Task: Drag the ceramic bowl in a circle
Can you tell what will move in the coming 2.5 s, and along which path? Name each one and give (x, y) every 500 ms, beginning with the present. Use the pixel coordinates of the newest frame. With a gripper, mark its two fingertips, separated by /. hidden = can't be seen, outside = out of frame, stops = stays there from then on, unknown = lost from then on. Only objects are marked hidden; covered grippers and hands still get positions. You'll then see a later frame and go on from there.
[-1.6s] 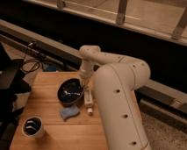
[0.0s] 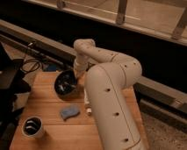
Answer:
black ceramic bowl: (66, 84) (55, 82) (52, 86) (55, 90) (57, 91) (57, 91)
robot's right gripper: (77, 80)/(79, 80) (66, 77)/(68, 77) (63, 81)/(65, 81) (64, 86)/(66, 86) (67, 86)/(69, 85) (67, 85)/(69, 85)

